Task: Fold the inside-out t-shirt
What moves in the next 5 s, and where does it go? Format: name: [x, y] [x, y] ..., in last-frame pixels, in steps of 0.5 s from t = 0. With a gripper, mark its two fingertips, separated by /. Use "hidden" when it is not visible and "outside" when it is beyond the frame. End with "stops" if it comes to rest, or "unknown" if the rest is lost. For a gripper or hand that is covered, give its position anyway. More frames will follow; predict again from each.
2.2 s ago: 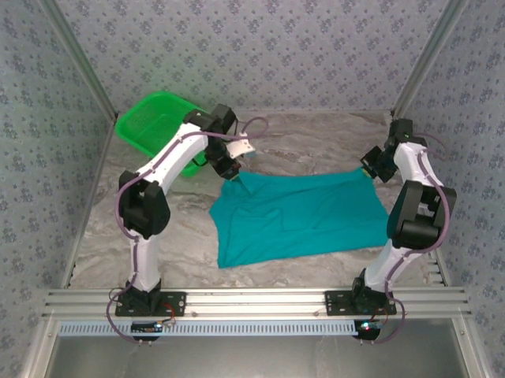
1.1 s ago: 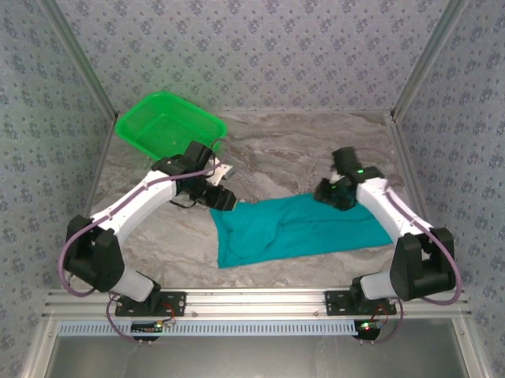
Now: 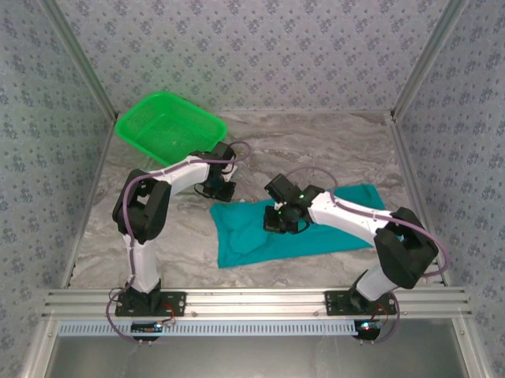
teal t-shirt: [301, 225] [301, 225] [301, 225] [301, 225] [301, 225] [301, 225] [301, 225] [301, 225] [297, 225] [294, 224] [290, 218]
robot's left gripper: [225, 199]/[227, 199] [220, 199]/[226, 200] [241, 224]/[247, 226] [227, 218]/[232, 219] [227, 216]/[231, 218] [239, 207]/[246, 210] [246, 221]/[253, 224] [239, 213]/[244, 215] [234, 222]/[241, 224] [251, 214]/[257, 218] [238, 242]/[245, 246]
robot's right gripper: [268, 229]/[269, 230] [277, 240]/[283, 241] [268, 241]/[274, 241] [275, 237]/[275, 237] [282, 237]/[283, 237] [324, 212]/[331, 216] [357, 187]/[358, 187] [377, 188]/[377, 188] [370, 176]/[375, 181] [356, 213]/[365, 221] [336, 172]/[343, 176]

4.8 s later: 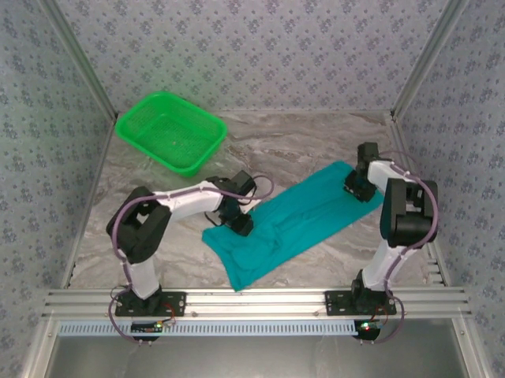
teal t-shirt: [292, 224] [287, 218] [283, 217] [280, 217] [275, 220] [275, 220] [275, 220] [275, 220] [273, 221] [271, 223] [269, 224]
robot's left gripper: [240, 229]/[247, 233] [246, 252]/[252, 255] [236, 234]/[244, 238] [250, 260]/[258, 266] [260, 246]/[271, 260] [247, 255]/[241, 286] [253, 268]/[243, 291] [253, 282]/[246, 292] [251, 287]/[251, 288] [250, 285]/[250, 285] [242, 224]/[242, 224]
robot's right gripper: [350, 192]/[356, 197] [304, 156]/[313, 159] [337, 172]/[348, 179] [294, 170]/[305, 173] [288, 171]/[300, 172] [306, 236]/[308, 218] [324, 288]/[311, 273] [316, 279]/[315, 278] [313, 279]/[312, 278] [312, 269]/[311, 269] [299, 216]/[299, 216]

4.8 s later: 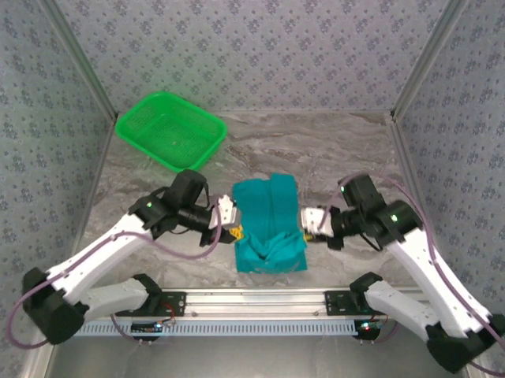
teal t-shirt: [269, 225] [268, 220] [268, 214] [267, 213] [267, 213] [267, 214] [267, 219] [262, 232] stops
robot's left gripper: [243, 237]/[243, 237] [241, 196]/[241, 196] [236, 175]/[238, 178] [230, 171]/[238, 175] [245, 214]/[252, 218] [241, 218]/[249, 223] [242, 226]/[248, 232] [224, 205]/[242, 213] [212, 189]/[236, 191] [223, 202]/[240, 200] [235, 197]/[252, 196]
robot's right gripper: [302, 236]/[302, 235] [296, 195]/[296, 194] [289, 173]/[290, 171] [291, 175]/[300, 167] [286, 199]/[303, 199] [286, 193]/[314, 192] [287, 191]/[313, 188] [293, 199]/[320, 198] [286, 198]/[304, 197] [282, 191]/[292, 190] [280, 195]/[291, 193]

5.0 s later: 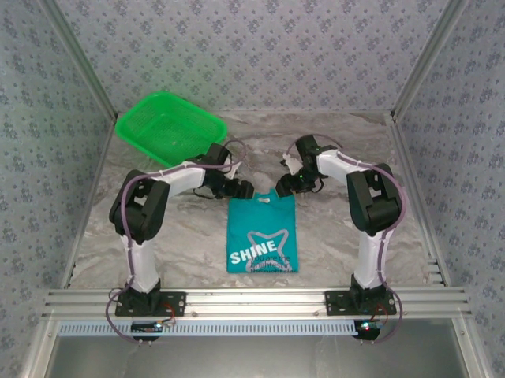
teal t-shirt: [262, 232] [262, 232] [263, 228] [261, 206] [259, 188] [260, 173] [268, 218] [271, 232] [268, 221] [267, 210] [269, 203]
robot's left gripper: [235, 197]/[251, 197] [241, 198]/[248, 198] [241, 194]/[242, 194] [245, 164]/[246, 164] [249, 138]/[250, 138] [259, 183]/[259, 183] [251, 242]/[251, 243] [248, 241]/[248, 242] [248, 210]/[248, 211] [249, 193]/[250, 194] [248, 189]/[249, 189]
robot's right gripper: [279, 195]/[291, 193] [282, 197]/[285, 196] [283, 182]/[283, 182] [283, 155]/[284, 155] [284, 140]/[284, 140] [282, 167]/[283, 167] [300, 234]/[300, 233] [297, 243]/[297, 242] [293, 214]/[293, 213] [297, 198]/[298, 197] [297, 183]/[301, 182]

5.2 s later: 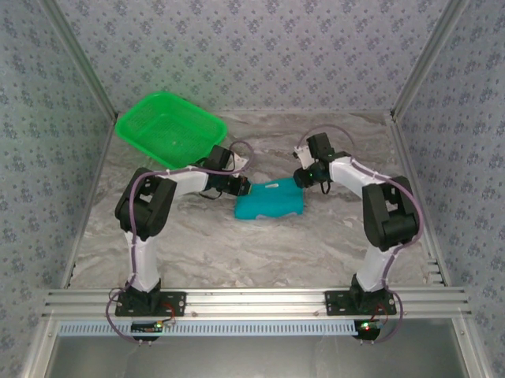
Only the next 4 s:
robot's left gripper: [248, 190]/[249, 190] [248, 190]/[252, 192] [245, 174]/[252, 175] [254, 204]/[257, 205] [234, 179]/[255, 187] [163, 192]/[191, 194] [153, 184]/[178, 183] [151, 182]/[177, 184] [150, 182]/[176, 182]
robot's right gripper: [298, 181]/[305, 178] [270, 174]/[282, 170] [272, 196]/[281, 194] [269, 201]/[278, 198] [300, 173]/[324, 169] [340, 186]/[367, 191] [335, 182]/[361, 183] stops

